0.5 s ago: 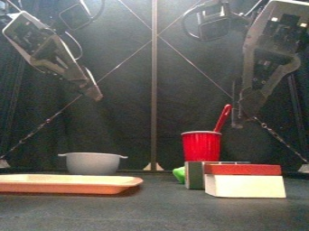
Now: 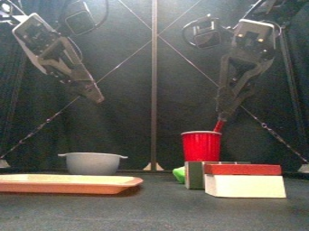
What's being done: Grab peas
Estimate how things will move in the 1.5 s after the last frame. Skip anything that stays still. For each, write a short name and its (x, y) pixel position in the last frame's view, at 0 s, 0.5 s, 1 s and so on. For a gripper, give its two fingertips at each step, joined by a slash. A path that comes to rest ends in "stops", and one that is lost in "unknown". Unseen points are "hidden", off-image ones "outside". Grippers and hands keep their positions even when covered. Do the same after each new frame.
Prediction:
left gripper: (102, 100)/(99, 103) (103, 92)/(98, 102) (99, 77)/(100, 91) (90, 70)/(95, 86)
right gripper: (222, 121)/(223, 119) (215, 122)/(212, 118) (211, 139)/(209, 135) (208, 160)/(207, 155)

